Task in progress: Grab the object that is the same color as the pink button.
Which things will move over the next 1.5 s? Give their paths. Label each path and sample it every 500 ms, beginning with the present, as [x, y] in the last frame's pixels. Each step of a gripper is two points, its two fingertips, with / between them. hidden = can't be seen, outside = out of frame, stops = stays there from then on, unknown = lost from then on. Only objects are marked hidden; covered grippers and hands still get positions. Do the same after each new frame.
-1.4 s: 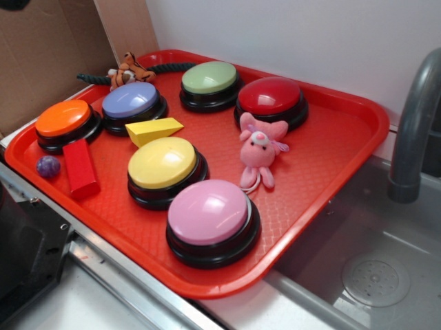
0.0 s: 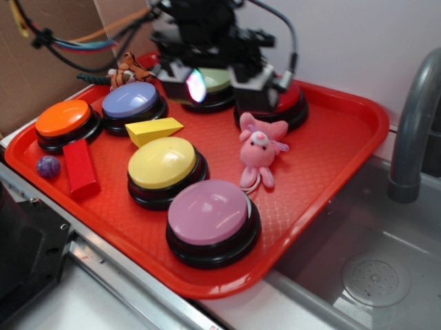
pink plush bunny: [261, 148] [261, 148] [252, 148] [232, 139]
robot's right gripper: [193, 97]/[251, 101] [239, 142]/[296, 143] [235, 151]/[285, 151] [235, 147]/[268, 152]

